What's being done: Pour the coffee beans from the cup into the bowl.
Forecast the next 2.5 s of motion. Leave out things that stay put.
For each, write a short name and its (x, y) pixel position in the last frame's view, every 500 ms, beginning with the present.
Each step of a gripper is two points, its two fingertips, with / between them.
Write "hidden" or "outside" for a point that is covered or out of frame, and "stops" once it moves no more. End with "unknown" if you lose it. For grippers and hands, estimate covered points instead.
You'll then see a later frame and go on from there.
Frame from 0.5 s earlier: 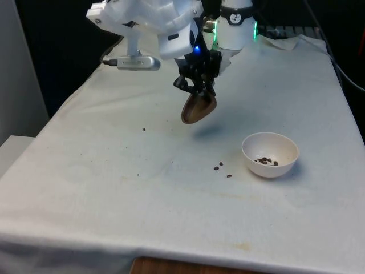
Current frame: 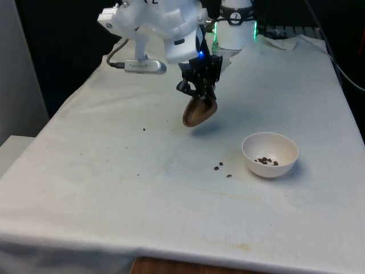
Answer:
brown wooden cup: (200, 111) (199, 111) (199, 112) (200, 113) (204, 113) (208, 114)
robot gripper: (208, 105)/(214, 99) (207, 106)/(213, 100) (207, 107)/(213, 102) (206, 107)/(215, 100) (205, 108)/(221, 96) (204, 108)/(227, 92)

